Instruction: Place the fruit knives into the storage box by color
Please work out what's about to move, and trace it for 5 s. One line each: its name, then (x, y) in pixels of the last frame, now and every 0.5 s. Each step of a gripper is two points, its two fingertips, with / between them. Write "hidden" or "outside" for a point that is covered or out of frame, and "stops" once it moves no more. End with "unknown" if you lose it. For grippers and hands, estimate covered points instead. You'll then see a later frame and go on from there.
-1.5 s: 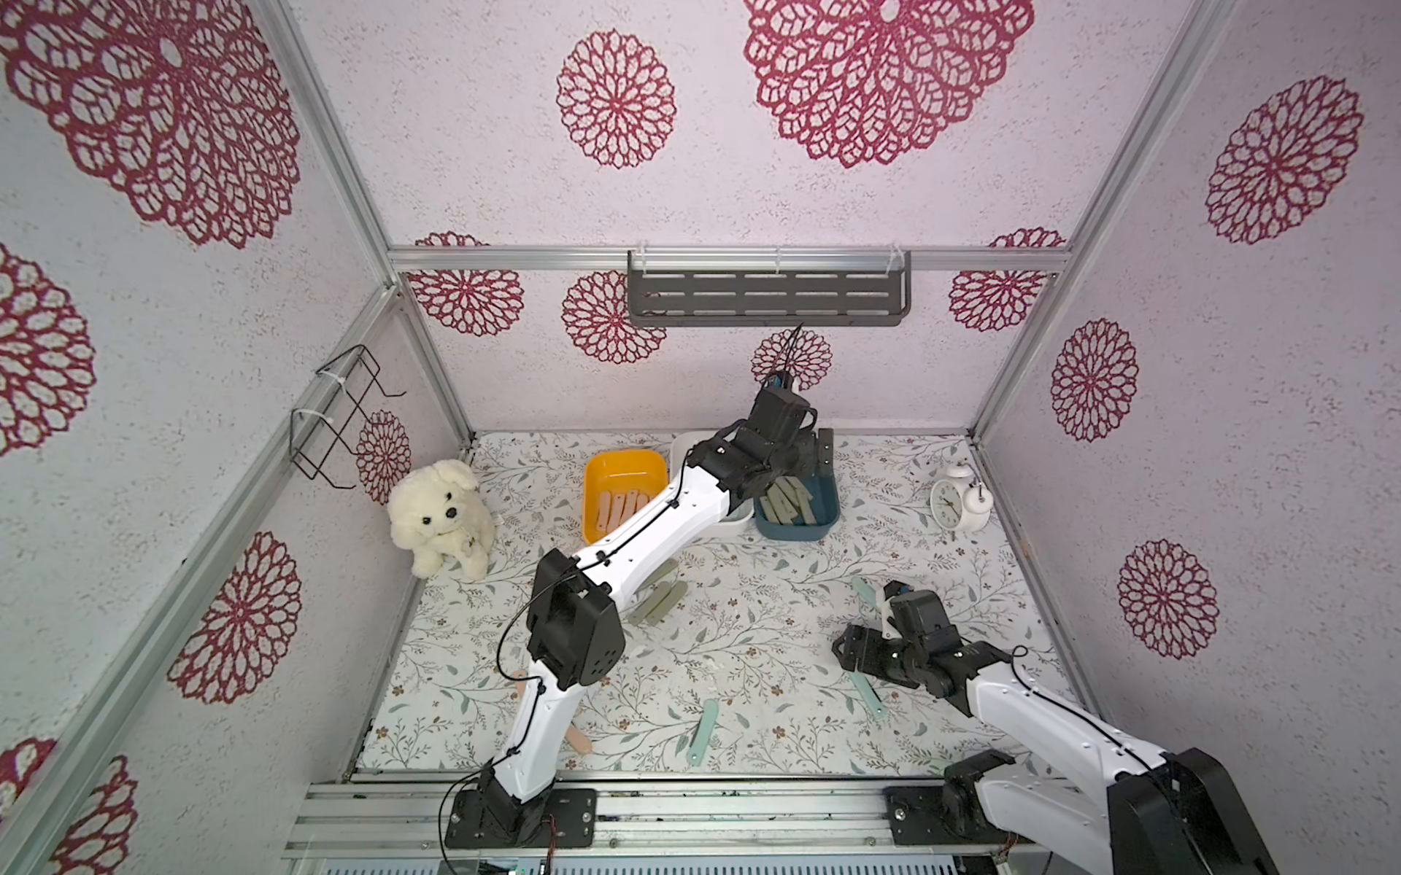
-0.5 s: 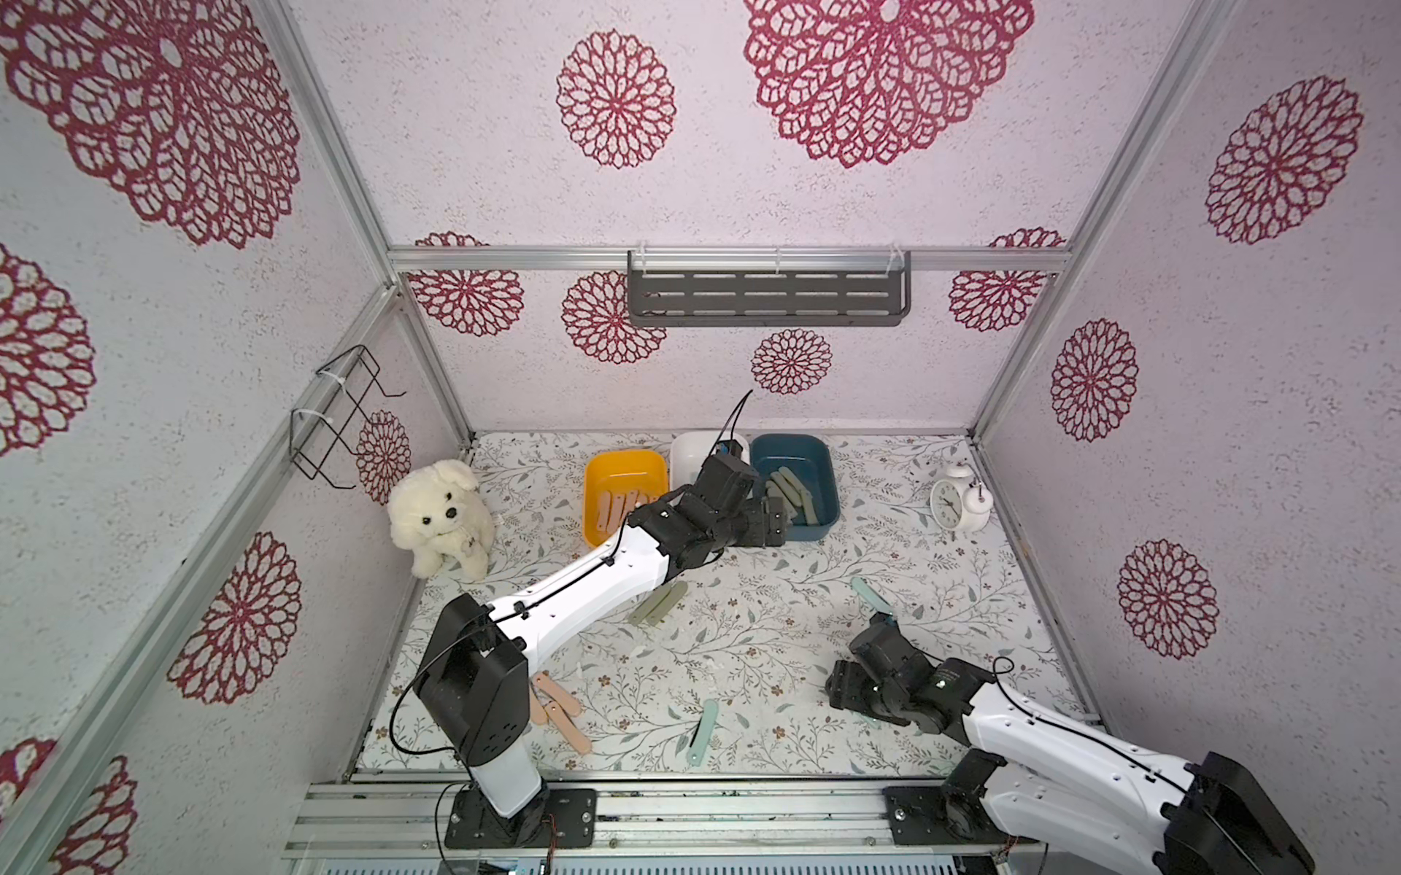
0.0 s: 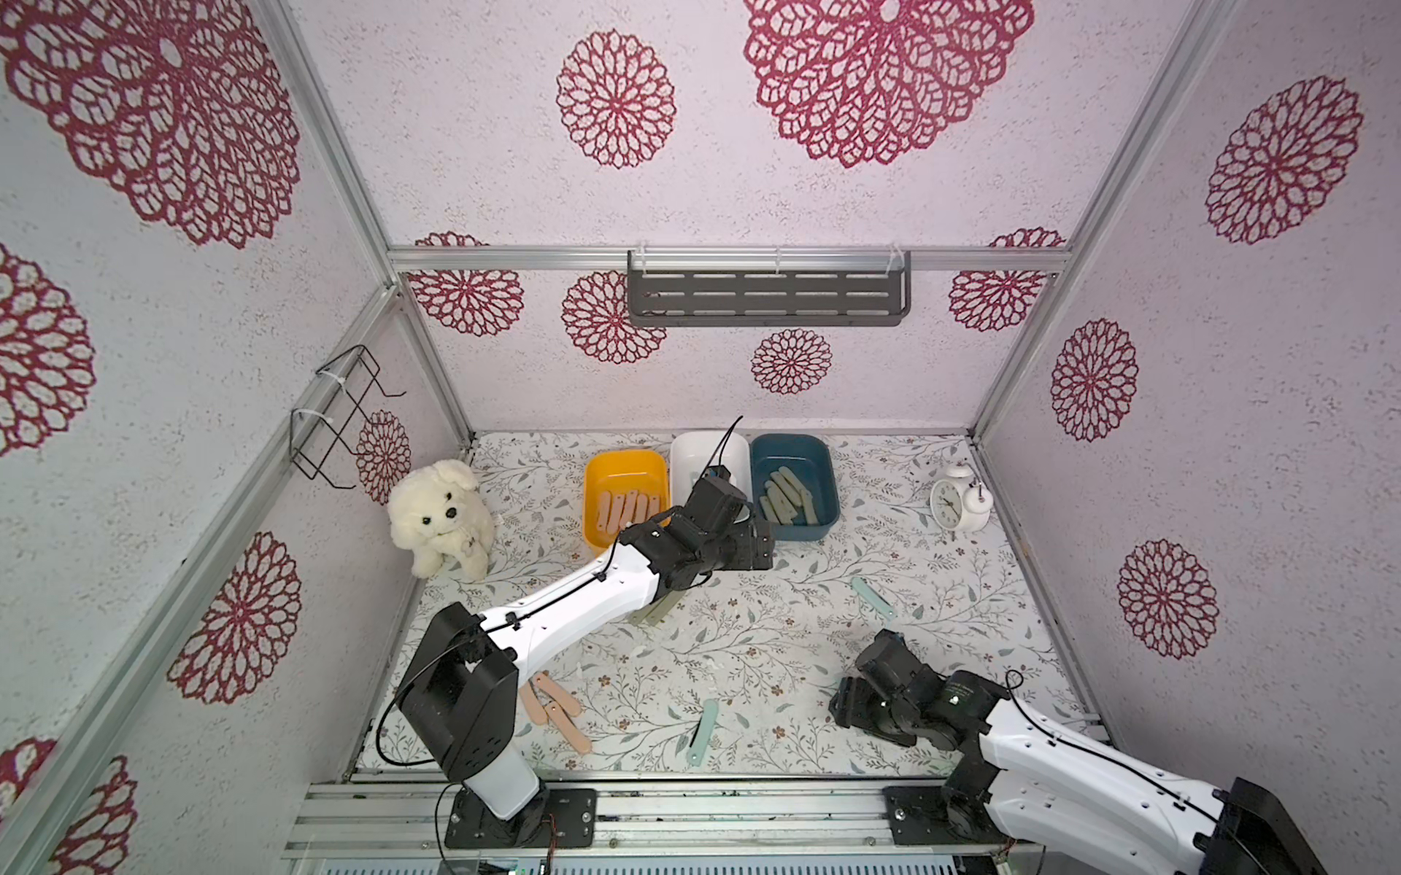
mint green fruit knife: hidden hidden (845, 693) (845, 693) (845, 693) (845, 693) (845, 693) (839, 694) (832, 695) (802, 648) (757, 568)
robot's left gripper: (717, 543)/(769, 539) (728, 580)/(782, 579) (772, 613)/(823, 639) (826, 654)/(863, 694) (831, 652)/(858, 682) (835, 655)/(863, 685) (836, 667)/(862, 695) (854, 696)/(866, 710) (853, 700)/(862, 711) (790, 645)/(800, 653) (745, 536)/(756, 539)
robot's right gripper: (828, 705)/(862, 717) (816, 697)/(843, 708) (876, 643)/(900, 663) (902, 610)/(921, 629) (903, 612)/(922, 630) (903, 614)/(923, 632) (905, 619)/(925, 638) (928, 611)/(946, 632) (934, 602)/(950, 623) (890, 617)/(908, 636) (887, 584)/(908, 603)

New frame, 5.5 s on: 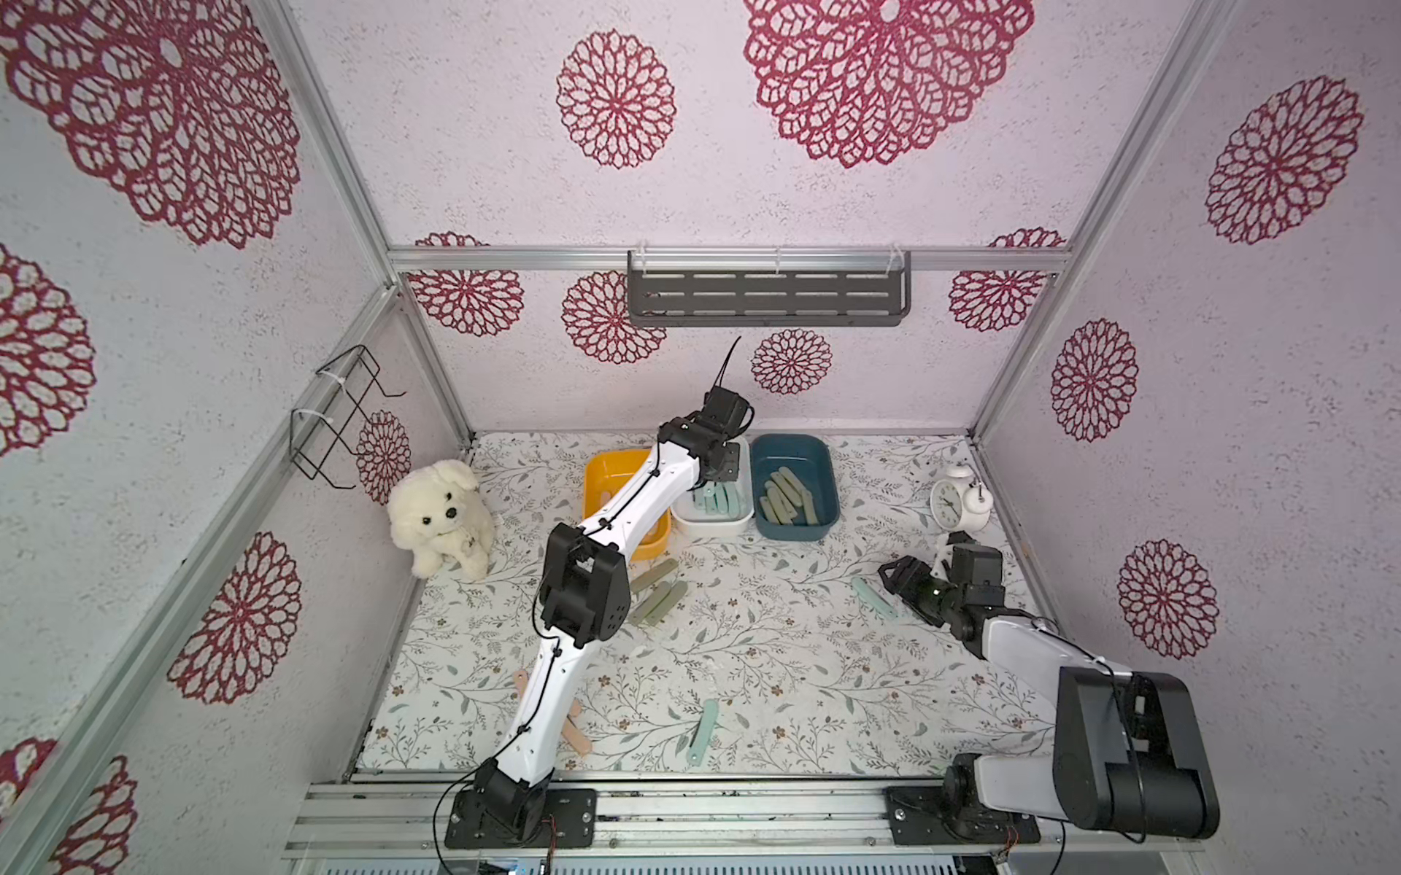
mint green fruit knife: (871, 595) (871, 595) (869, 598) (860, 608) hidden (843, 623) (844, 623) (841, 626) (844, 628) (852, 628) hidden
robot's left gripper: (703, 464)/(714, 465) (691, 484)/(711, 484) (676, 481)/(721, 477) (673, 493)/(721, 490) (667, 495)/(715, 492) (666, 496)/(715, 492) (665, 499)/(714, 496) (661, 503)/(710, 499) (659, 506)/(709, 501) stops
robot's right gripper: (883, 567)/(905, 585) (874, 571)/(896, 588) (852, 582)/(873, 594) (848, 609)/(870, 619) (832, 622)/(854, 628) (832, 604)/(854, 607) (834, 596)/(847, 597) (832, 598)/(843, 599) (812, 581)/(819, 581) (828, 608)/(870, 618) (817, 618)/(856, 632)

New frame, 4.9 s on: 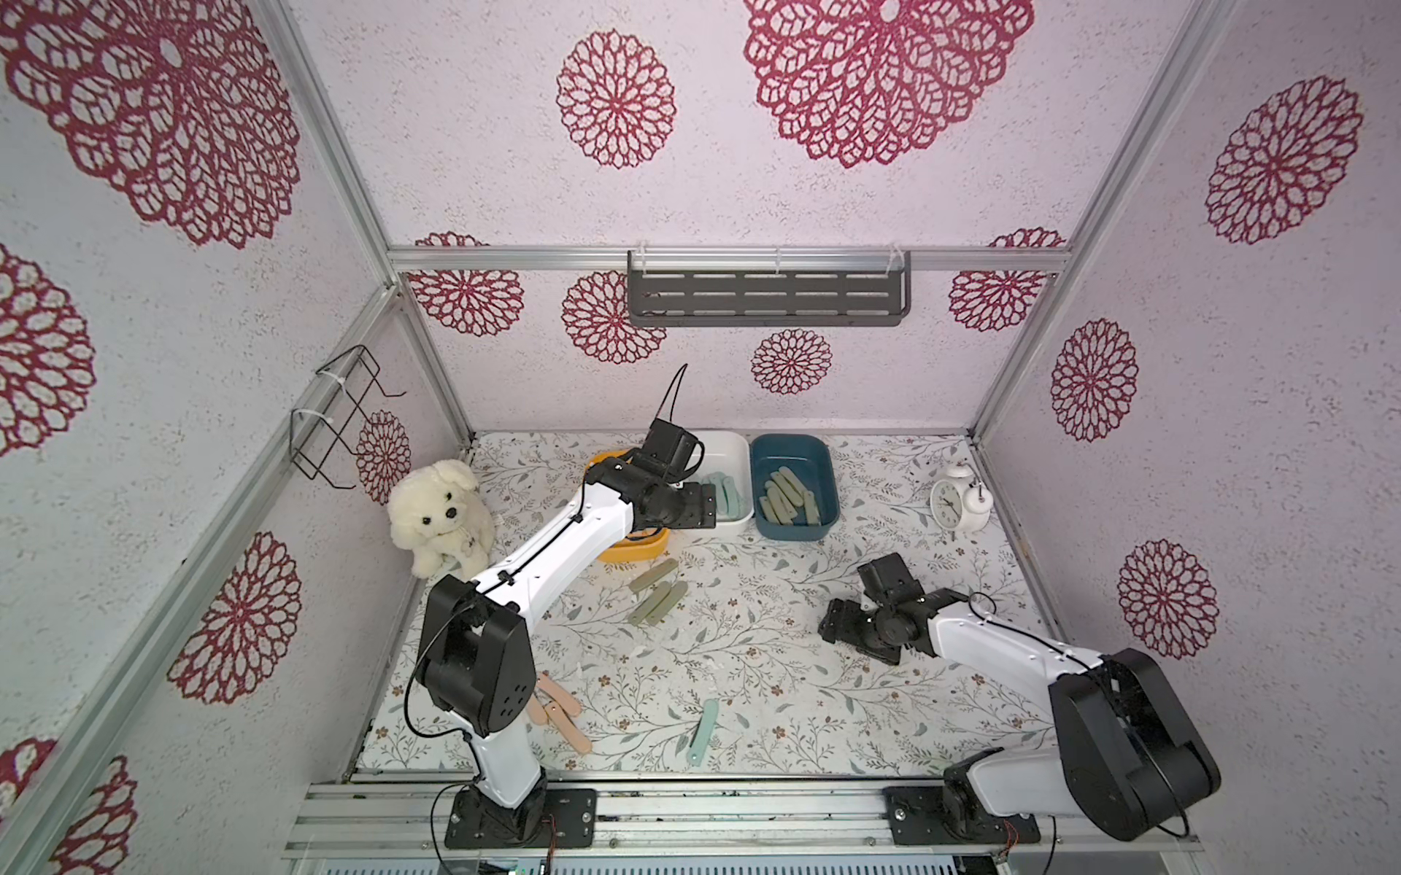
mint green fruit knife: hidden hidden (832, 608) hidden hidden hidden (729, 498) stops
mint green fruit knife: (703, 731) (703, 731) (703, 731) (703, 731) (703, 731) (703, 731) (703, 731) (703, 731) (703, 731) (703, 728) (707, 691)
robot's left gripper: (655, 513)/(705, 509) (653, 517)/(703, 512) (653, 516)/(703, 511) (651, 516)/(701, 510) (649, 514)/(700, 509) (642, 526)/(692, 518) (623, 542)/(673, 531) (669, 640)/(724, 644) (684, 722)/(729, 731) (695, 732)/(716, 736) (699, 671)/(713, 673)
robot's right gripper: (821, 626)/(860, 640) (816, 605)/(850, 614) (820, 600)/(842, 602) (826, 599)/(839, 601) (818, 601)/(830, 602) (754, 539)/(765, 539) (709, 482)/(722, 482) (727, 510)/(754, 508) (767, 581)/(816, 576) stops

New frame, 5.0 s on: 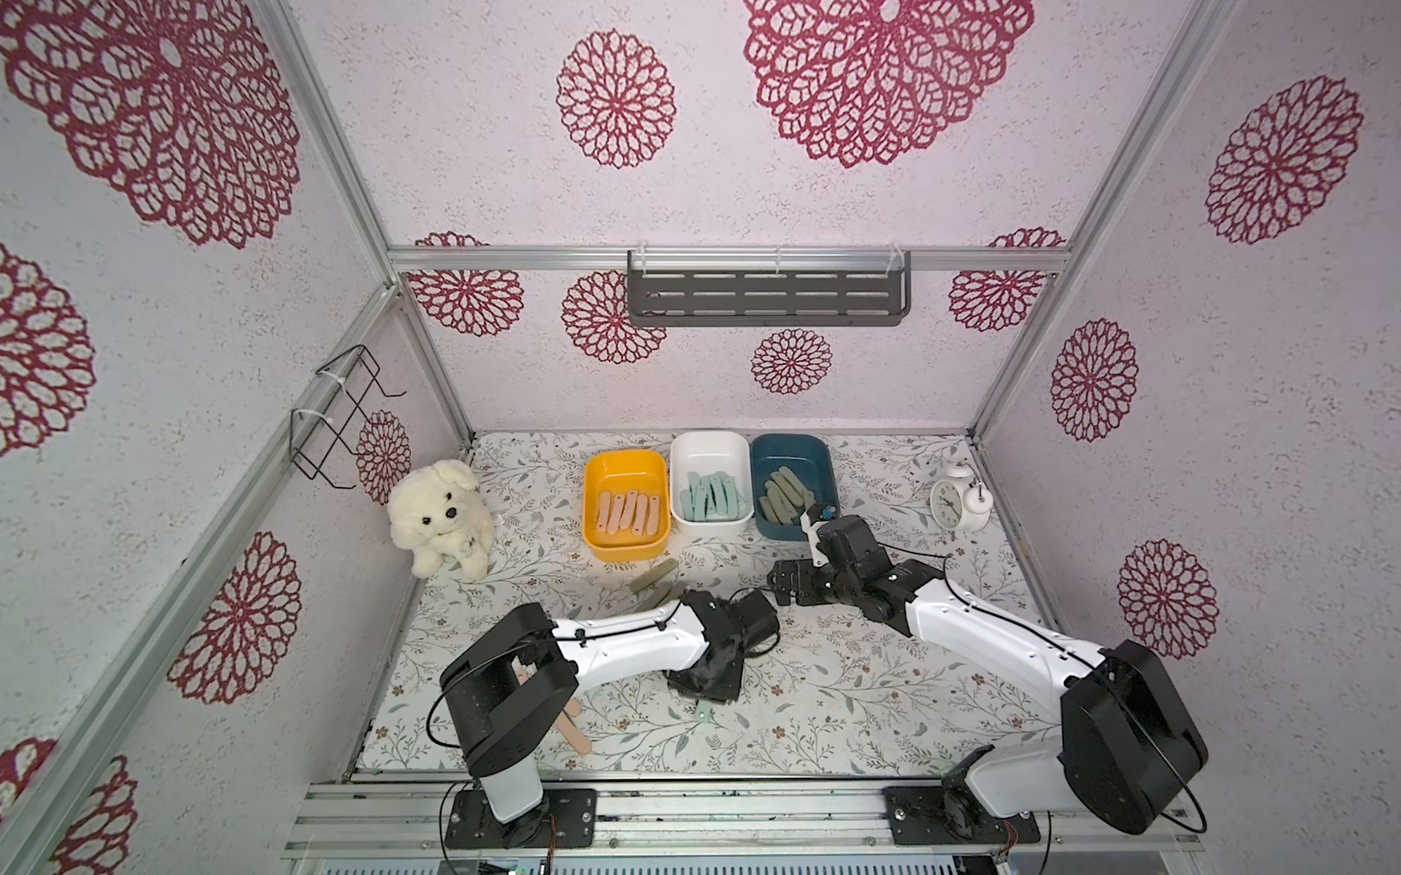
mint green fruit knife: (707, 691) hidden (707, 499) stops
olive green fruit knife: (665, 602) (665, 602) (665, 602) (665, 602) (665, 602) (676, 626) hidden hidden (681, 661) (688, 660) (713, 648)
olive green fruit knife: (650, 602) (650, 602) (650, 602) (650, 602) (650, 602) (660, 622) stops
robot's left gripper: (698, 684)/(712, 686) (694, 511)/(706, 512) (689, 494)/(718, 498) (627, 508)/(683, 497) (575, 578)/(628, 561) (573, 584)/(626, 565) stops
robot's right gripper: (771, 575)/(818, 572) (783, 557)/(830, 557) (778, 562)/(823, 561) (707, 600)/(731, 588) (646, 582)/(665, 568) (663, 610)/(683, 594) (673, 651)/(698, 628) (663, 681)/(681, 662) (655, 663)/(675, 648) (665, 654)/(675, 647) (699, 643)/(709, 638)

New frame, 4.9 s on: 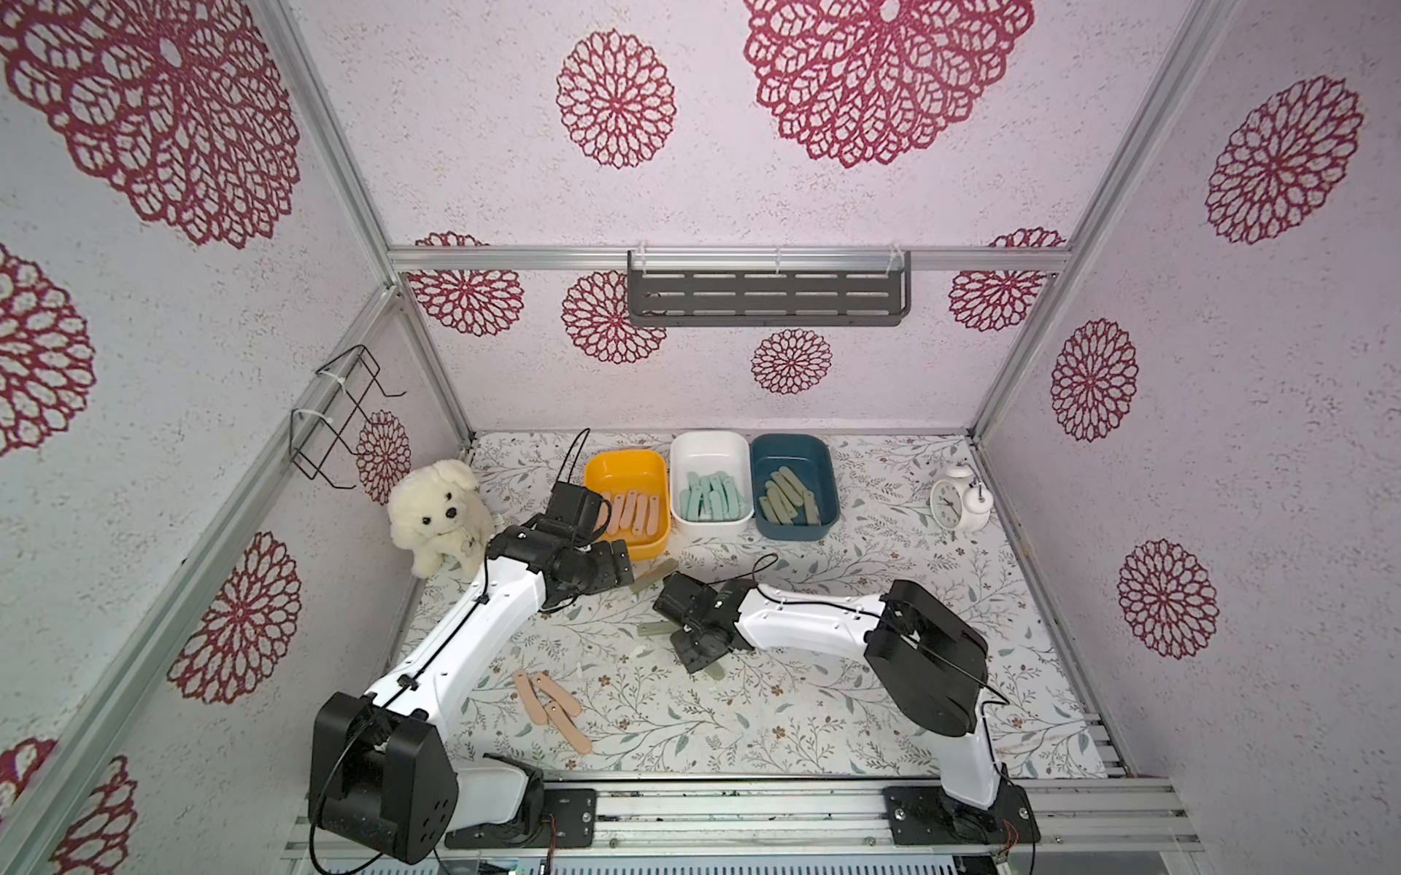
olive green fruit knife: (707, 656) (753, 593) (801, 503) stops
robot's left gripper: (567, 588)/(621, 569) (577, 586)/(629, 565) (587, 586)/(637, 565) (623, 604)/(674, 599) (646, 616)/(696, 620) (654, 635)/(699, 639) (660, 648)/(693, 652) (646, 634)/(693, 637) (650, 622)/(700, 626) (664, 616)/(691, 618) (665, 611)/(688, 613)
robot's right gripper: (692, 647)/(702, 642) (741, 575)/(752, 572) (794, 484)/(804, 482) (782, 490)/(806, 486) (774, 491)/(823, 483) (782, 532)/(830, 523) (780, 529)/(828, 520) (778, 532)/(825, 523) (792, 525)/(840, 518) stops

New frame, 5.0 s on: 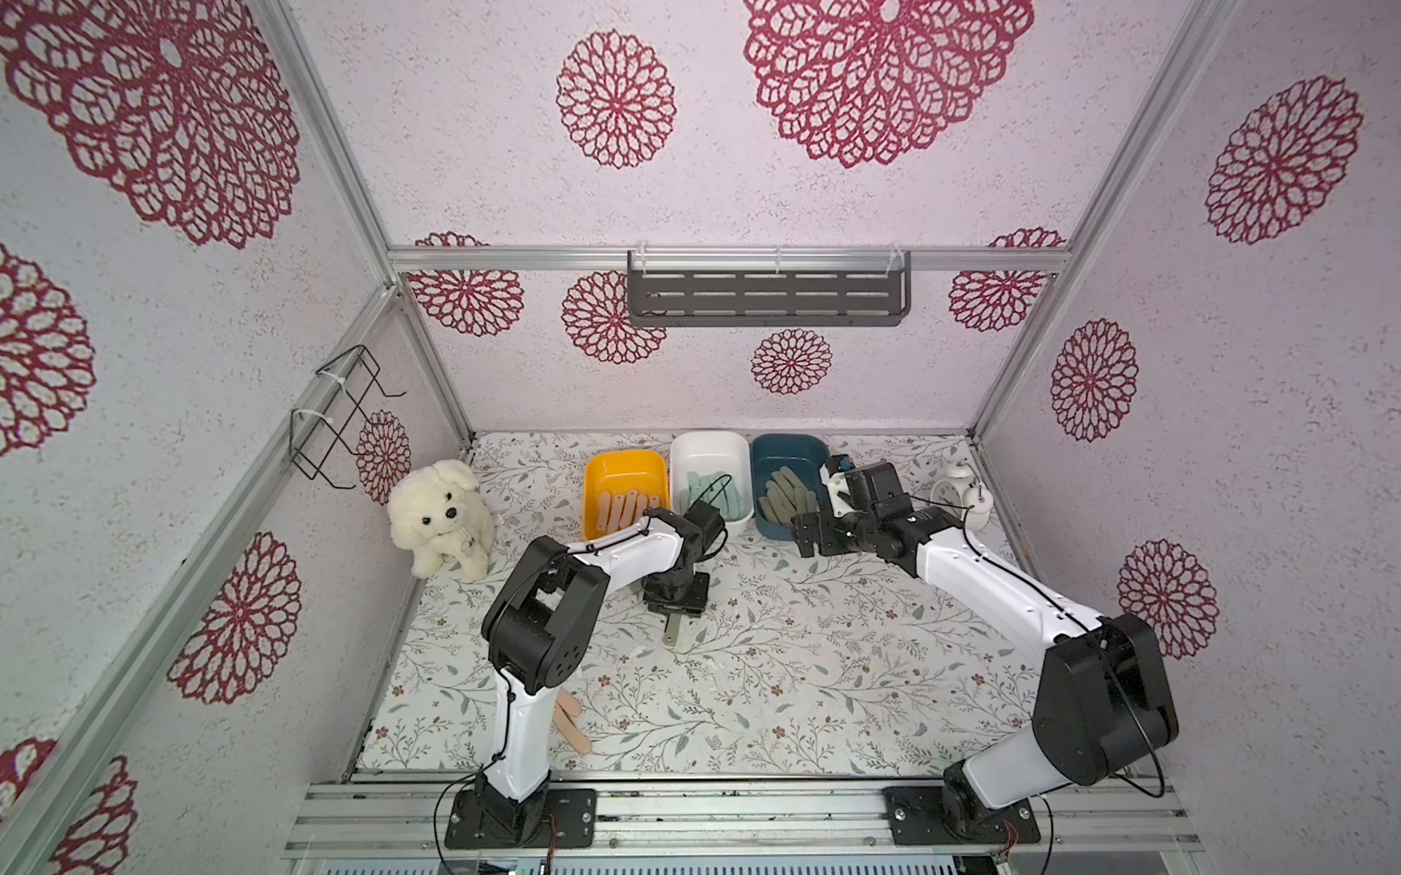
olive green fruit knife: (672, 623) (676, 619) (744, 523) (772, 509) (784, 503) stops
robot's left gripper: (665, 611)/(688, 613) (673, 605)/(685, 606) (737, 502)/(749, 503) (778, 463)/(788, 464) (759, 475)/(801, 478) (653, 554)/(702, 558) (628, 590)/(678, 595) (630, 578)/(677, 583) (645, 589)/(660, 590) (650, 602)/(663, 603) (653, 602)/(667, 602)
robot's right gripper: (795, 529)/(843, 522) (796, 530)/(845, 524) (839, 542)/(888, 547) (843, 551)/(891, 558) (822, 559)/(868, 564) (764, 582)/(810, 577) (761, 563)/(808, 558) (770, 560)/(818, 557) stops

